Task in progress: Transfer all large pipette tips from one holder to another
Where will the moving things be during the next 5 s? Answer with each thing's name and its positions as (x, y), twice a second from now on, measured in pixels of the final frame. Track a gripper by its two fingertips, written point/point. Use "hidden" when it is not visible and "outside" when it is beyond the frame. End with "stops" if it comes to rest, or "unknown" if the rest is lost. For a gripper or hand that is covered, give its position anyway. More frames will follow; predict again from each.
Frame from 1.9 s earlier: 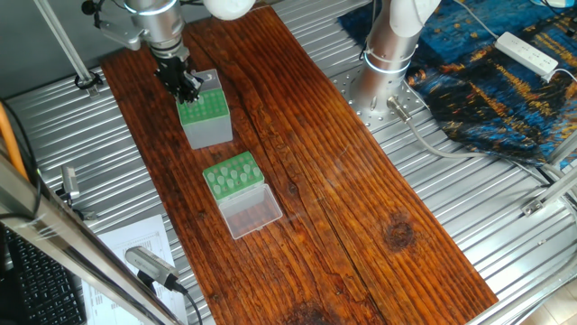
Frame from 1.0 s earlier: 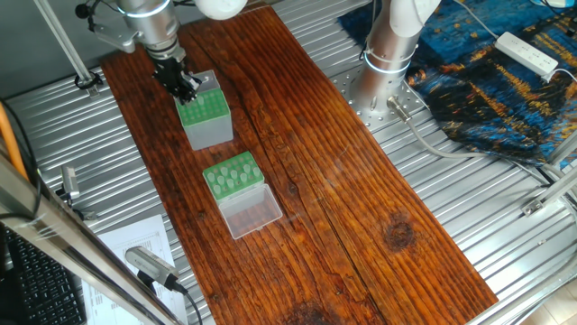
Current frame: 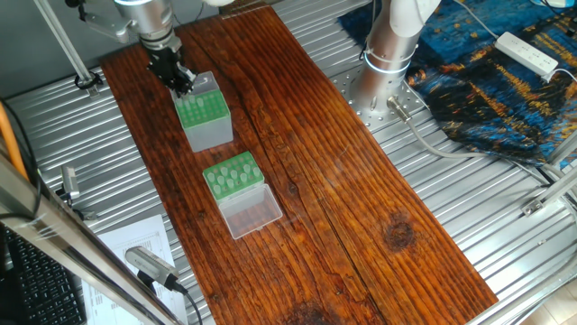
large clear pipette tip: (188, 107) (185, 97) (182, 92) (184, 91) (192, 106) (198, 117) (209, 130) (215, 139) stops
gripper: (184, 98)/(181, 96) (180, 85)/(177, 84) (176, 80)/(173, 79) (178, 77)/(175, 75) (185, 90)/(181, 89) (199, 110)/(196, 108) (207, 117)/(204, 115) (211, 124)/(207, 122) stops

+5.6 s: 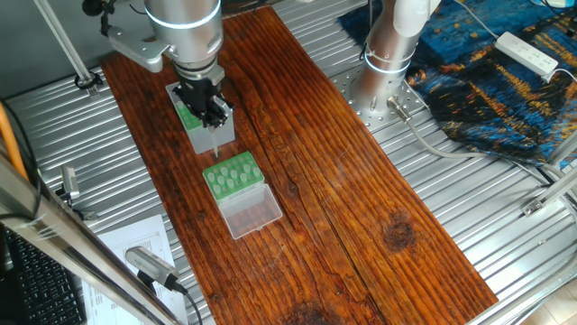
large clear pipette tip: (214, 140) (221, 138) (231, 138) (236, 142) (236, 147) (236, 152) (238, 151) (239, 153) (239, 175) stops
gripper: (210, 128)/(207, 126) (219, 124)/(215, 122) (229, 123)/(225, 121) (234, 128)/(231, 126) (234, 135)/(231, 133) (234, 139)/(231, 137) (237, 137)/(234, 135) (238, 137)/(234, 135) (237, 138)/(230, 134) (224, 125)/(217, 121) (211, 112)/(205, 109)

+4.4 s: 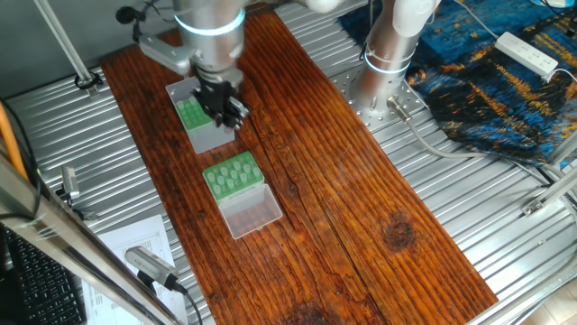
gripper: (226, 128)/(219, 125) (213, 113)/(207, 110) (207, 114)/(200, 111) (207, 113)/(200, 111) (204, 112)/(198, 109) (198, 108)/(193, 104) (196, 105)/(191, 101) (197, 104)/(192, 100) (202, 104)/(197, 100) stops

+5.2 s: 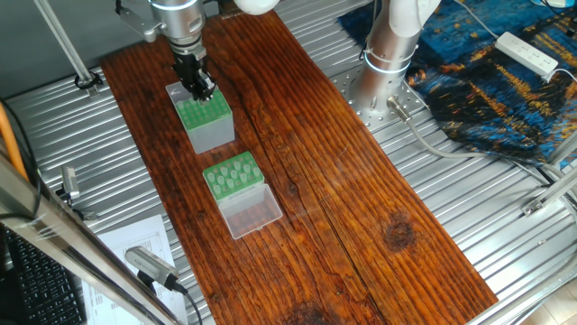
large clear pipette tip: (205, 116) (205, 116) (205, 116) (205, 116) (205, 116) (205, 116) (205, 116) (204, 114) (201, 108) (201, 101) (199, 97)
gripper: (202, 105)/(197, 101) (203, 101)/(198, 97) (204, 101)/(199, 97) (206, 103)/(200, 100) (205, 105)/(199, 102) (205, 105)/(199, 102) (204, 106)/(199, 103) (201, 104)/(199, 102) (199, 96)/(196, 95) (198, 89)/(196, 88) (195, 82)/(192, 80)

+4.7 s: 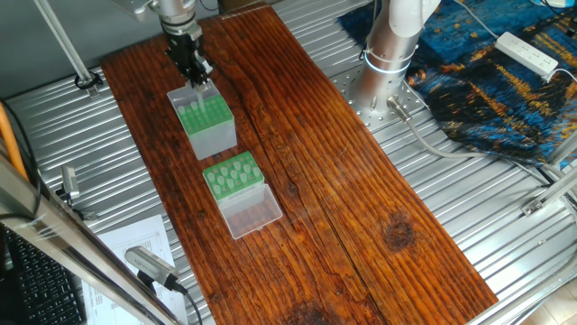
large clear pipette tip: (200, 100) (199, 95) (200, 92) (207, 102) (214, 111) (220, 120) (224, 128) (225, 130) (224, 130) (237, 132) (244, 138)
gripper: (197, 88)/(195, 86) (195, 81)/(192, 79) (196, 77)/(193, 75) (203, 81)/(200, 79) (209, 97)/(206, 95) (217, 108)/(214, 106) (220, 114)/(217, 112) (219, 115)/(216, 113) (219, 115)/(216, 113) (238, 115)/(234, 113) (243, 124)/(240, 121)

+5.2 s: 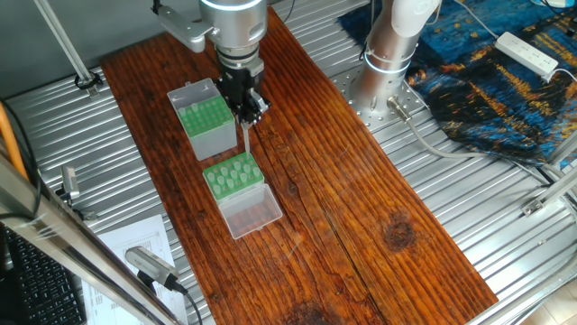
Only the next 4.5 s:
large clear pipette tip: (246, 141) (248, 143) (249, 145) (248, 146) (250, 172) stops
gripper: (245, 125)/(242, 122) (247, 128)/(244, 126) (248, 129)/(245, 127) (248, 131)/(245, 129) (249, 132)/(243, 127) (237, 126)/(231, 121) (213, 113)/(207, 108) (206, 110)/(201, 105) stops

